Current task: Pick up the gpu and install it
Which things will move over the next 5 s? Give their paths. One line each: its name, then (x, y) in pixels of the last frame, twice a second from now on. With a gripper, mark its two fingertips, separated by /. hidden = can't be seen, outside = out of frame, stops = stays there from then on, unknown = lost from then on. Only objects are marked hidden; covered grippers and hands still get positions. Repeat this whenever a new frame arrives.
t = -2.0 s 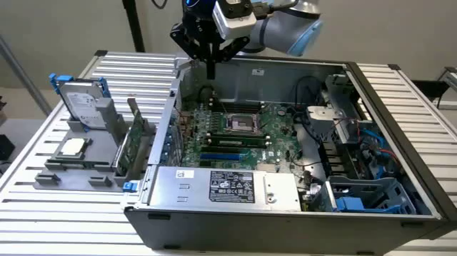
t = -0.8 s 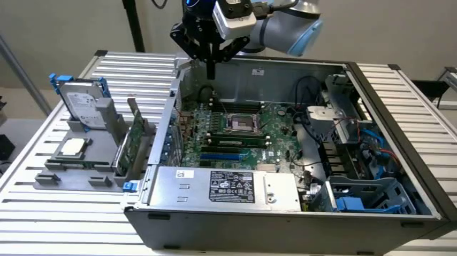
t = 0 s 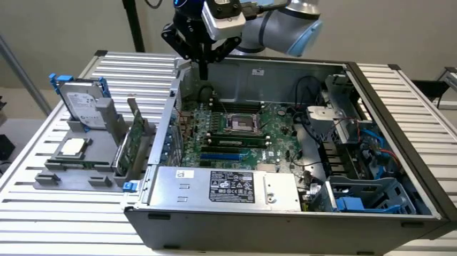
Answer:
gripper: (202, 77)/(202, 77) (190, 78)/(190, 78) (177, 78)/(177, 78) (165, 79)/(164, 79) (152, 79)/(152, 79) (140, 81)/(139, 81) (127, 82)/(127, 82) (115, 84)/(115, 84) (110, 86)/(110, 86) stops

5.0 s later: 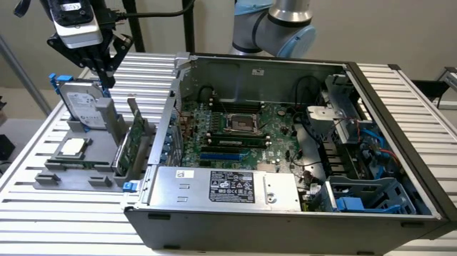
gripper: (110, 86)/(110, 86) (113, 86)/(107, 85) (118, 86)/(101, 85) (122, 88)/(98, 86) (123, 92)/(99, 90) (124, 96)/(101, 94) (125, 101)/(102, 99) (126, 105)/(103, 104) (126, 110)/(104, 109) (127, 116)/(104, 114) (127, 121)/(105, 120)

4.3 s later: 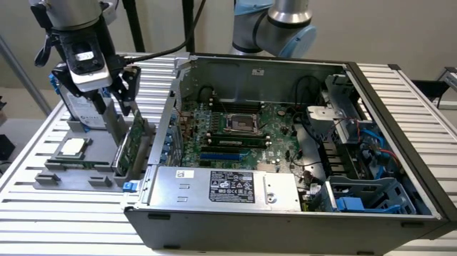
gripper: (126, 114)/(104, 112) (127, 119)/(104, 118) (128, 124)/(105, 122) (129, 127)/(108, 125) (131, 130)/(109, 129) (132, 132)/(111, 130) (134, 133)/(113, 132) (135, 135)/(114, 134) (136, 138)/(116, 136) (136, 140)/(116, 138) (136, 141)/(116, 140)

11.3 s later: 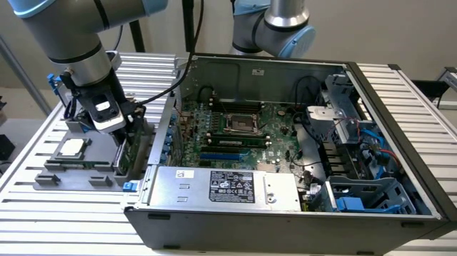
green graphics card: (129, 143) (127, 140) (125, 137) (126, 129) (127, 121) (128, 113) (129, 105) (136, 98) (144, 90) (154, 86) (165, 84)
gripper: (131, 141)/(123, 141) (129, 137)/(122, 137) (127, 130)/(119, 130) (125, 123)/(117, 123) (124, 115)/(115, 115) (125, 106)/(116, 106) (130, 97)/(121, 98) (137, 88)/(128, 88) (147, 79)/(137, 79) (157, 69)/(146, 69) (170, 68)/(159, 68)

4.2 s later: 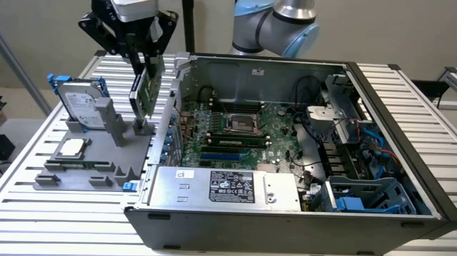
green graphics card: (147, 87) (158, 85) (169, 84) (182, 84) (196, 86) (211, 90) (226, 93) (238, 96) (249, 98) stops
gripper: (151, 75)/(141, 75) (162, 68)/(151, 68) (175, 69)/(164, 69) (188, 70)/(178, 70) (202, 72)/(192, 72) (216, 76)/(206, 76) (230, 80)/(219, 80) (243, 84)/(233, 83) (253, 87)/(243, 87) (257, 89)/(247, 88) (258, 90)/(249, 89)

